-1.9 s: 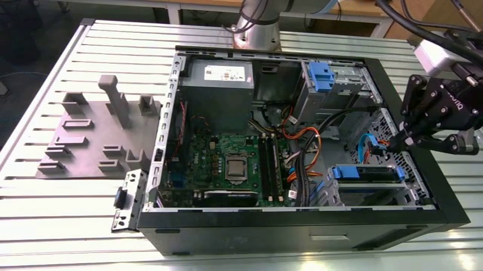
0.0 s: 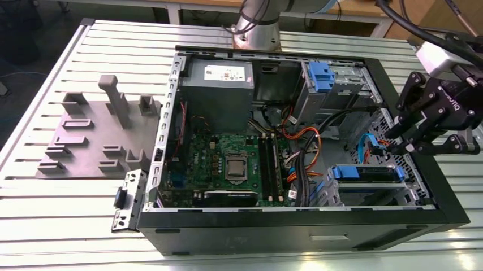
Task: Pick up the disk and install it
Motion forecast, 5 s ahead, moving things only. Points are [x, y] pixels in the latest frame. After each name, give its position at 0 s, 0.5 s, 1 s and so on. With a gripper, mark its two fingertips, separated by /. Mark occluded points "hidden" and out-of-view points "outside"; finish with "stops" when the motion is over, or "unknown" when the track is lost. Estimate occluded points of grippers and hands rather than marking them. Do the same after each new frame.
gripper: [391, 137]/[398, 152] [390, 140]/[397, 154] [392, 146]/[396, 153] [395, 150]/[396, 153] [391, 149]/[393, 153] [389, 150]/[391, 153] [389, 150]/[390, 154] [390, 151]/[392, 155] [391, 153]/[393, 156] [389, 155]/[391, 159] [388, 158]/[389, 162]

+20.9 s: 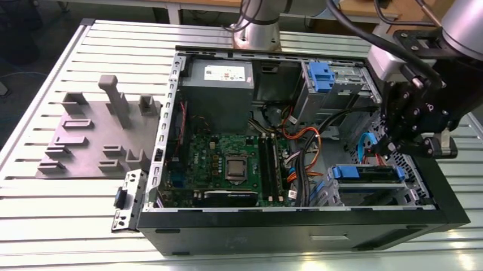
gripper: [382, 151]/[383, 151] [380, 146]/[380, 146] [379, 144]/[379, 144] [378, 143]/[380, 145] [375, 139]/[380, 150] [373, 141]/[377, 152] [371, 144]/[375, 154] [371, 145]/[374, 153] [372, 149]/[374, 152] [373, 150]/[374, 153] [370, 144]/[371, 148]

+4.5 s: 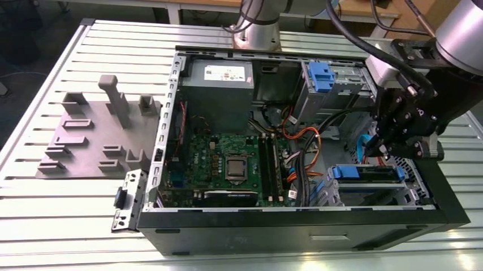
black SATA power connector: [371, 152] [371, 152] [371, 153] [371, 155] [371, 157] [371, 159] stops
gripper: [373, 150]/[374, 153] [370, 144]/[371, 148] [371, 150]/[373, 153] [372, 155]/[373, 158] [373, 158]/[374, 162] [373, 161]/[374, 164] [373, 163]/[374, 166] stops

